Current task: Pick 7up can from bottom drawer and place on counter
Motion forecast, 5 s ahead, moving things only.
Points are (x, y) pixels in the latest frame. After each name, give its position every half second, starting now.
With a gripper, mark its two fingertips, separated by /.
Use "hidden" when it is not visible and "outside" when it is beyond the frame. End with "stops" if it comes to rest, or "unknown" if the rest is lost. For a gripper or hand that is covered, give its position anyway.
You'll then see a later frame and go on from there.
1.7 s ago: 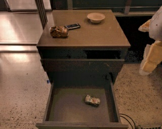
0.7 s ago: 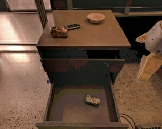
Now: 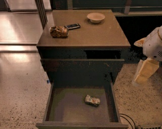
robot gripper: (135, 85)/(134, 44) (121, 94)/(124, 55) (114, 100)/(118, 62) (111, 103)/(115, 67) (105, 105)/(110, 72) (100, 108)/(105, 77) (96, 111)/(102, 82) (95, 112)/(101, 85) (92, 113)/(99, 89) (89, 115)/(98, 91) (88, 114)/(96, 92)

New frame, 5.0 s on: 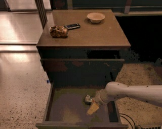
robot gripper: (88, 114)/(96, 92) (87, 113)/(95, 93) (87, 111)/(94, 94) (86, 109)/(93, 96) (86, 108)/(92, 97) (86, 109)/(93, 97) (86, 109)/(93, 97) (86, 109)/(92, 97) (86, 112)/(93, 95) (86, 110)/(93, 97) (87, 108)/(92, 98)

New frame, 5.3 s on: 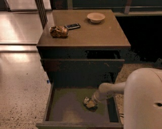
green and white 7up can: (91, 104) (92, 101) (94, 93) (94, 83) (93, 70) (93, 64) (92, 59) (91, 45) (90, 35) (87, 30) (83, 34)
robot gripper: (88, 107)/(92, 100) (89, 104)/(93, 97) (90, 97)/(94, 89) (91, 87)/(94, 78) (89, 74)/(93, 64) (89, 69)/(93, 59) (89, 64)/(92, 53) (88, 50)/(91, 38) (87, 40)/(91, 29) (85, 34)/(89, 23) (80, 37)/(84, 28)

